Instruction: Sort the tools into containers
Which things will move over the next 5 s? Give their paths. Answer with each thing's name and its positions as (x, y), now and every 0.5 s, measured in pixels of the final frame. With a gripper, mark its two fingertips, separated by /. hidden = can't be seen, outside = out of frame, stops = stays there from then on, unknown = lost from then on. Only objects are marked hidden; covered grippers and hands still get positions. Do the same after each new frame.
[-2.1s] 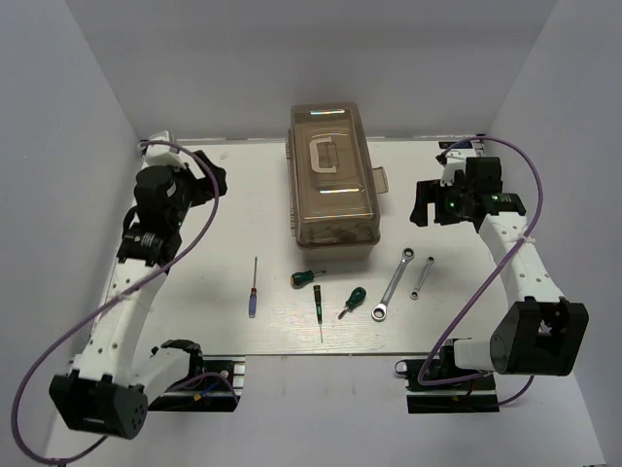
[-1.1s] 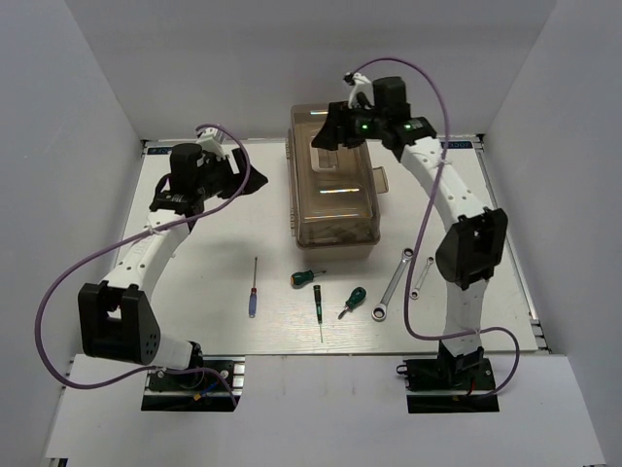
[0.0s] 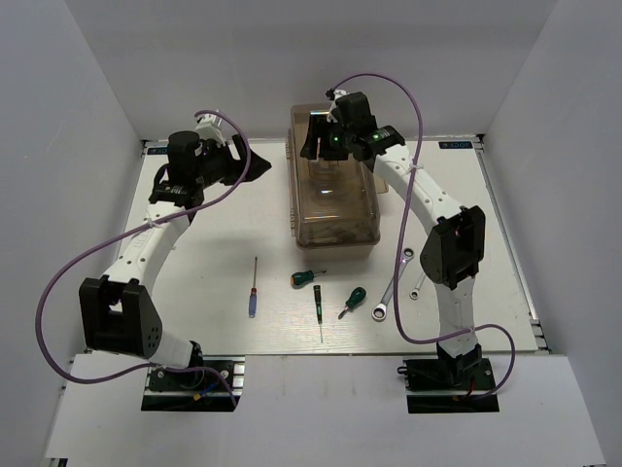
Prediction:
beige toolbox with translucent lid: (334, 179) (334, 179) (331, 180) (330, 181) (330, 181) (330, 181) (330, 181) (330, 181) (330, 181) (330, 181) (321, 176)
robot's left gripper: (250, 167)/(269, 164) (249, 155)/(269, 153) (260, 143)/(278, 141) (281, 148)/(296, 145) (296, 143)/(310, 139) (303, 141)/(314, 136) (307, 145)/(317, 140) (311, 148)/(319, 143) (321, 155)/(325, 153) (322, 154)/(326, 152) (314, 150)/(316, 148)
robot's right gripper: (302, 155)/(321, 155) (304, 155)/(318, 157) (307, 156)/(314, 159) (310, 155)/(314, 157) (311, 154)/(314, 156) (311, 154)/(314, 156) (311, 153)/(315, 155) (339, 154)/(346, 157) (393, 161)/(409, 167) (378, 180)/(389, 185) (374, 183)/(375, 184)

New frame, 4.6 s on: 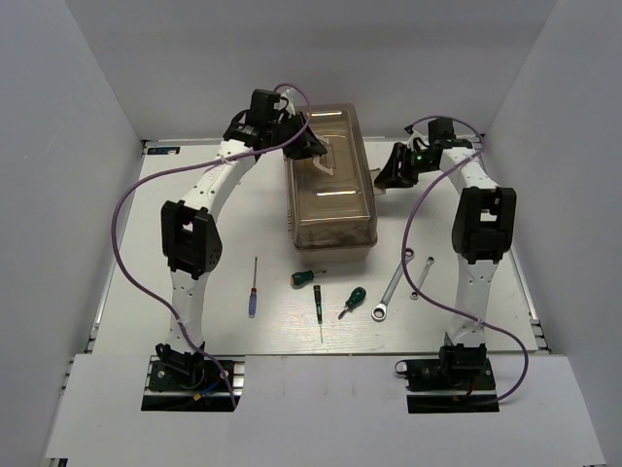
beige toolbox with translucent lid: (330, 181) (318, 174) (310, 173) (299, 182) (294, 186) stops
small ratchet wrench: (422, 278) (422, 278) (422, 278) (422, 278) (422, 278) (422, 278) (424, 278) (427, 254) (386, 214) (347, 202) (348, 216)
robot's left gripper: (323, 154)/(326, 152) (302, 145)/(305, 143) (225, 159)/(236, 149) (204, 158)/(210, 152) (196, 188)/(201, 186) (221, 268)/(237, 263) (234, 291)/(251, 288) (265, 291)/(282, 295) (310, 262)/(326, 271) (351, 251)/(369, 264) (383, 255)/(396, 265)
robot's right gripper: (375, 182)/(383, 186) (374, 182)/(375, 183) (388, 180)/(390, 182) (402, 175)/(420, 184) (431, 223)/(434, 223) (424, 270)/(439, 271) (426, 281)/(429, 282) (432, 264)/(432, 264) (384, 185)/(385, 185) (347, 191)/(367, 192) (447, 208)/(448, 208)

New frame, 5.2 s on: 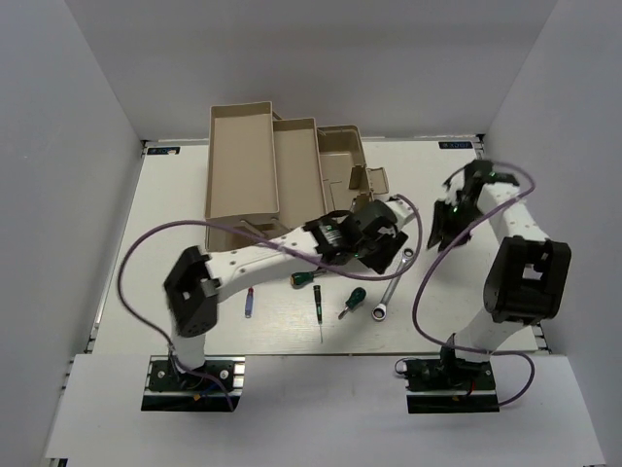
blue-handled screwdriver: (251, 289) hidden hidden hidden hidden hidden hidden hidden hidden hidden (321, 247)
large ratchet wrench: (394, 284) (394, 284) (394, 286) (398, 275) (399, 266) (401, 248) (386, 204) (367, 201) (359, 212) stops
robot's left gripper: (375, 248)/(390, 261) (270, 300)/(293, 305) (252, 299)/(276, 300) (241, 304)/(267, 303) (237, 309)/(264, 306) (237, 308)/(264, 304) (236, 308)/(263, 304) (227, 302)/(253, 298) (240, 296)/(257, 293) (255, 303)/(260, 303) (316, 252)/(321, 254)
robot's right gripper: (428, 246)/(439, 249) (392, 272)/(410, 274) (394, 278)/(402, 280) (398, 275)/(403, 276) (401, 255)/(406, 257) (402, 247)/(406, 249) (393, 192)/(397, 194) (352, 195)/(364, 200) (359, 182)/(372, 187) (363, 199)/(373, 199) (372, 240)/(372, 240)

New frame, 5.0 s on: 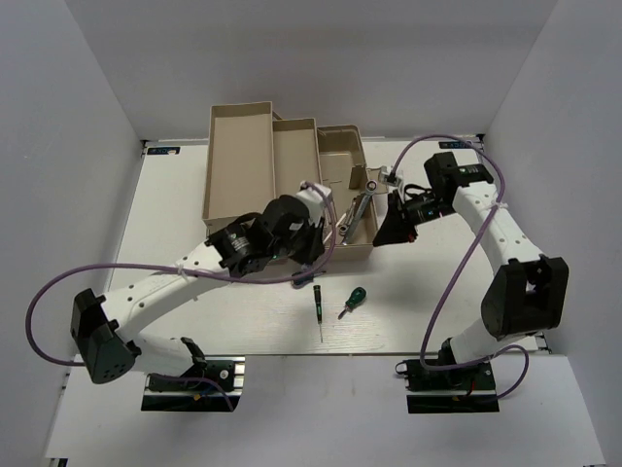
blue-handled screwdriver: (321, 247) hidden (300, 196) stops
thin black and green screwdriver: (319, 311) (319, 311) (319, 311) (320, 310) (323, 312) (332, 278) (318, 182) (298, 190) (294, 197) stops
robot's left gripper: (318, 245)/(322, 247) (294, 191)/(307, 192) (263, 169)/(294, 170) (216, 225)/(250, 225) (225, 243)/(257, 245) (268, 262)/(278, 266) (285, 265)/(304, 277) (293, 269)/(310, 287) (294, 272)/(305, 285) (316, 271)/(323, 282) (276, 172)/(291, 177)
robot's right gripper: (372, 244)/(372, 244) (364, 287)/(366, 279) (322, 307)/(332, 297) (313, 303)/(322, 300) (318, 301)/(319, 301) (325, 273)/(326, 272) (318, 169)/(319, 169) (301, 166)/(319, 167) (337, 173)/(352, 178) (372, 217)/(376, 211) (384, 287)/(377, 267)

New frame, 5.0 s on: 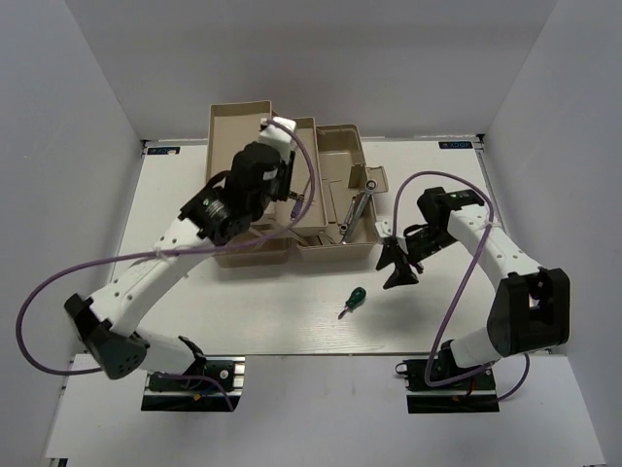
beige toolbox with translucent lid: (293, 187) (293, 187) (293, 187) (290, 186) (287, 186) (287, 186) (287, 186) (287, 186) (287, 186) (291, 183) (303, 177)
blue-handled screwdriver: (302, 196) (302, 196) (302, 196) (301, 194) (299, 195) (298, 196) hidden (298, 196) (298, 196) (304, 191) (318, 182)
stubby green screwdriver with orange cap: hidden (255, 174) (255, 174) (253, 173) (252, 174) (252, 175) (252, 174) (252, 174) (252, 174) (257, 167) (267, 148)
stubby green screwdriver: (353, 302) (353, 302) (351, 300) (337, 268) (279, 191) (240, 190) (239, 204) (241, 208) (241, 208) (248, 200) (267, 177)
large ratchet wrench: (359, 213) (359, 213) (359, 213) hidden (354, 214) (354, 214) (354, 214) (354, 214) (354, 214) (358, 210) (370, 201)
robot's left gripper: (270, 170)/(286, 174) (229, 167)/(253, 167) (181, 182)/(216, 173) (172, 236)/(198, 214) (184, 232)/(205, 209) (171, 209)/(194, 186) (163, 230)/(163, 229) (173, 275)/(189, 249) (187, 293)/(200, 266) (197, 310)/(208, 283) (216, 300)/(222, 278)
robot's right gripper: (383, 287)/(376, 270) (368, 309)/(355, 285) (356, 307)/(346, 287) (358, 302)/(352, 292) (272, 171)/(275, 159) (238, 188)/(246, 176) (249, 201)/(249, 201) (246, 279)/(236, 258) (238, 268)/(231, 249) (236, 250)/(236, 250) (249, 230)/(250, 230)

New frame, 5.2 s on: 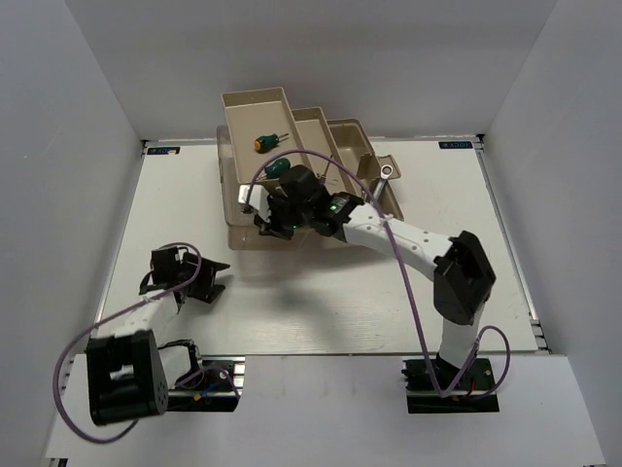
beige toolbox with translucent lid: (306, 175) (307, 177) (310, 177) (321, 174) (347, 170) (353, 175) (345, 174) (345, 174) stops
stubby green screwdriver with orange cap: (270, 142) (283, 126) (311, 109) (328, 111) (351, 122) (355, 122) (350, 125) (350, 125) (351, 125) (352, 126) (362, 127)
stubby green screwdriver: (273, 170) (273, 168) (282, 168) (299, 170) (329, 179) (340, 181) (323, 179) (319, 178) (318, 178) (319, 179) (311, 182)
robot's left gripper: (222, 286)/(227, 266) (232, 235)/(235, 218) (234, 215)/(237, 199) (247, 167)/(250, 153) (299, 133)/(303, 121) (257, 132)/(262, 121) (256, 189)/(264, 177) (260, 204)/(270, 190) (290, 205)/(303, 191) (293, 202)/(305, 188) (291, 193)/(305, 179)
robot's right gripper: (259, 230)/(260, 230) (263, 243)/(264, 236) (289, 238)/(289, 235) (403, 156)/(403, 155) (416, 206)/(417, 206) (396, 219)/(396, 219) (397, 206)/(397, 206) (396, 189)/(396, 189) (383, 186)/(383, 186) (385, 189)/(385, 189) (376, 198)/(376, 198)

